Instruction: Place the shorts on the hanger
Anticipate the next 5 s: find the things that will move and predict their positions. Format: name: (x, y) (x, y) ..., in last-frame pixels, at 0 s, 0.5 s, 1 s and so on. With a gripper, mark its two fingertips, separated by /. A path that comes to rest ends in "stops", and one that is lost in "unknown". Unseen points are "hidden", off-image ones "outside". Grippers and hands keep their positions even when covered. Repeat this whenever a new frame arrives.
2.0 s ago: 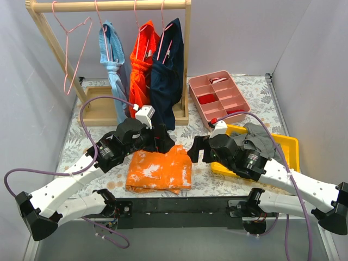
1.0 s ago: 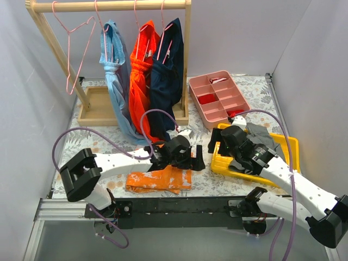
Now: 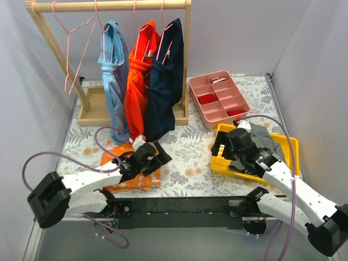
orange tie-dye folded shorts: (130, 166) (104, 167) stops
grey shorts: (255, 151) (255, 151) (255, 152) (254, 146) (246, 135) (241, 128) (241, 126) (235, 115) (200, 112) (169, 128) (170, 138)
robot's left gripper: (155, 168)/(170, 158) (129, 163)/(141, 149) (145, 158)/(162, 151) (156, 146)/(173, 146) (193, 137)/(207, 142) (205, 136)/(213, 137) (207, 137)/(217, 135) (212, 124)/(213, 124) (192, 62)/(193, 62) (181, 97)/(182, 97) (183, 109)/(184, 109)
robot's right gripper: (212, 149)/(230, 152) (218, 150)/(236, 154) (245, 138)/(263, 149) (255, 143)/(255, 143) (255, 112)/(255, 112) (256, 101)/(256, 101) (254, 99)/(254, 99) (256, 98)/(256, 98) (258, 90)/(258, 90) (225, 137)/(237, 138) (217, 149)/(228, 147)

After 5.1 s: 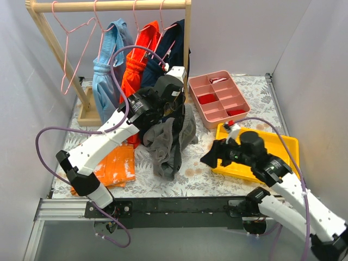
grey shorts: (170, 139) (169, 139) (174, 138) (188, 130) (183, 144) (182, 153) (181, 155) stops
robot's left gripper: (183, 108)/(184, 109) (182, 108)/(183, 108) (166, 105)/(167, 105) (149, 100)/(150, 100) (153, 137)/(154, 137) (156, 131)/(169, 135) (104, 54)/(129, 51) (38, 48)/(57, 37) (52, 53)/(66, 45) (63, 57)/(70, 53) (76, 57)/(80, 55)
robot's right gripper: (201, 158)/(212, 154) (177, 162)/(190, 159) (190, 155)/(190, 155) (224, 105)/(224, 105) (219, 125)/(219, 125) (214, 135)/(214, 135) (208, 136)/(208, 136) (205, 141)/(205, 141) (203, 144)/(203, 144) stops

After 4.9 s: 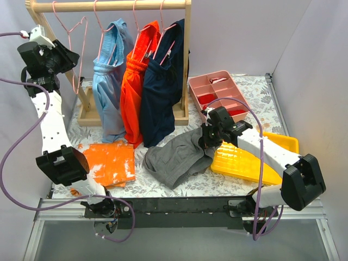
pink wire hanger: (74, 46) (74, 45) (71, 45) (73, 46) (73, 51) (63, 72) (81, 52) (153, 38) (170, 101) (158, 146) (162, 158)
robot's left gripper: (74, 57)/(78, 55) (78, 54)/(80, 54) (74, 54)/(76, 53) (77, 50)/(78, 50) (77, 55)/(79, 55) (72, 81)/(73, 80) (87, 66)/(89, 66) (155, 42)/(155, 43) (165, 118)/(166, 118) (151, 158)/(151, 159) (156, 168)/(157, 168)
robot's right gripper: (202, 145)/(202, 145) (201, 145)/(201, 145) (202, 145)/(202, 145) (203, 144)/(203, 144) (204, 144)/(204, 144) (208, 148)/(208, 148) (212, 154)/(212, 154) (213, 153)/(213, 153) (215, 151)/(215, 151) (216, 145)/(216, 145) (219, 141)/(219, 141)

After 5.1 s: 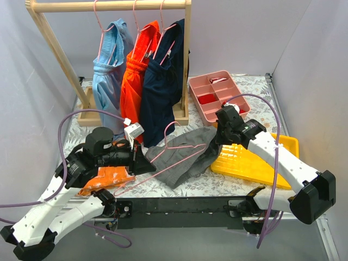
pink wire hanger: (163, 159) (172, 159) (176, 160) (174, 157) (171, 155) (175, 153) (186, 161) (196, 169) (202, 172) (207, 174) (208, 175)
robot's left gripper: (156, 168)/(157, 168) (163, 165)/(164, 166) (179, 167)/(179, 167) (172, 158)/(173, 159) (168, 158)/(169, 159) (175, 157)/(176, 158) (183, 161)/(184, 161) (192, 172)/(193, 173) (199, 173)/(200, 174) (200, 173)/(207, 182) (178, 171)/(190, 177)
robot's right gripper: (219, 141)/(219, 141) (219, 139)/(219, 139) (209, 135)/(209, 135) (203, 135)/(203, 135) (202, 134)/(202, 134) (197, 136)/(202, 136) (213, 125)/(227, 129) (216, 142)/(227, 148) (215, 144)/(221, 148) (217, 147)/(217, 147) (219, 147)/(219, 147)

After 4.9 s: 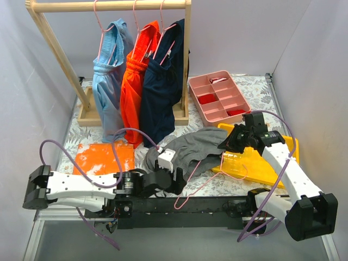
grey shorts: (186, 153) (188, 153) (189, 152) (191, 151) (192, 151) (192, 150) (192, 150) (194, 148) (196, 143) (196, 140) (188, 129)
pink wire hanger: (208, 175) (209, 175) (209, 171) (207, 163) (206, 156) (206, 150) (205, 146) (204, 142) (204, 134) (206, 128) (204, 115)
robot's left gripper: (174, 176)/(186, 182) (166, 178)/(180, 183) (169, 178)/(172, 179) (170, 176)/(171, 176) (166, 177)/(167, 177) (165, 174)/(167, 174) (163, 175)/(164, 175) (173, 171)/(174, 171) (175, 155)/(176, 155) (183, 144)/(184, 144) (183, 113)/(184, 113)
robot's right gripper: (220, 147)/(220, 147) (222, 148)/(222, 149) (225, 147)/(225, 148) (225, 140)/(225, 140) (226, 133)/(227, 133) (227, 129)/(228, 130) (229, 132)/(229, 132) (225, 119)/(225, 120) (227, 114)/(228, 114) (228, 109)/(228, 109) (218, 88)/(219, 88)

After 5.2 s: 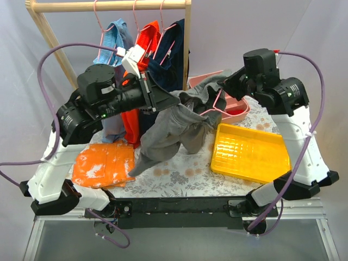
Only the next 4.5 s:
grey shorts: (182, 121) (177, 161) (177, 162) (177, 162) (177, 161) (178, 160) (178, 158) (174, 148) (161, 133) (145, 122)
pink wire hanger: (203, 107) (198, 138) (197, 136) (196, 135) (194, 135) (191, 134) (184, 133) (172, 124) (152, 106) (123, 92)
robot's left gripper: (179, 100)/(180, 100) (174, 141)/(182, 143) (162, 152)/(170, 155) (170, 162)/(179, 168) (175, 157)/(178, 159) (171, 154)/(178, 159) (173, 156)/(174, 157) (165, 156)/(167, 157) (138, 136)/(140, 138) (115, 131)/(117, 133)
robot's right gripper: (220, 84)/(220, 84) (210, 119)/(210, 119) (206, 117)/(207, 117) (205, 117)/(206, 117) (204, 115)/(204, 116) (203, 115)/(203, 115) (198, 111)/(206, 119) (198, 98)/(214, 108) (210, 81)/(227, 89) (184, 85)/(199, 90)

